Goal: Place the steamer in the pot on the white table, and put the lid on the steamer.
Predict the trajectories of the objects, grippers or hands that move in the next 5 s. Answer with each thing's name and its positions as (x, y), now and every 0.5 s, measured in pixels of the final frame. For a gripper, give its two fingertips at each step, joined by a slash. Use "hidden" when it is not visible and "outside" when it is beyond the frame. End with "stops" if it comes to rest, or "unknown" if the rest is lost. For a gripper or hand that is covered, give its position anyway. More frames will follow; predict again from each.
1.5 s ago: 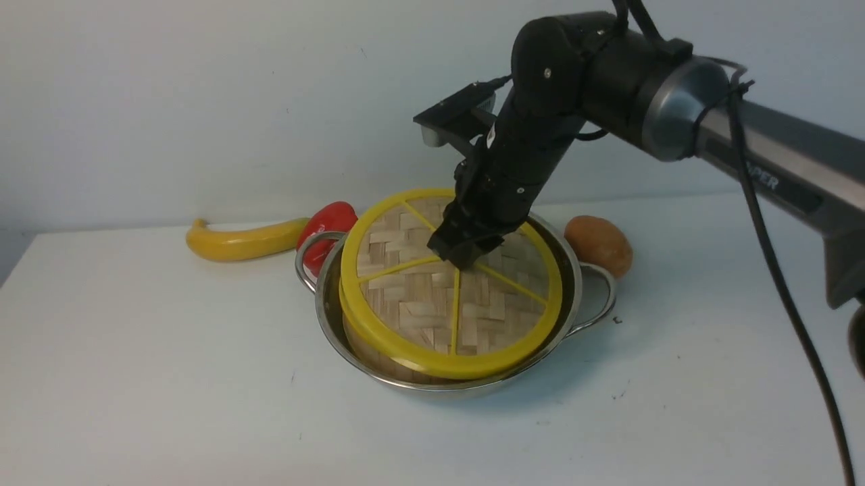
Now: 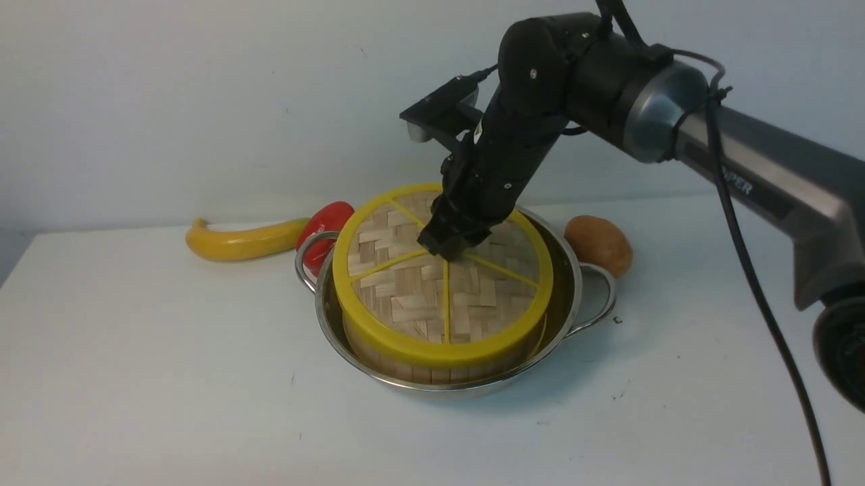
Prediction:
robot's right gripper: (443, 248)/(452, 239) (440, 253)/(449, 244) (443, 251)/(451, 242) (442, 247)/(450, 238) (431, 250)/(458, 222) (435, 172)/(470, 137) outside outside outside outside outside

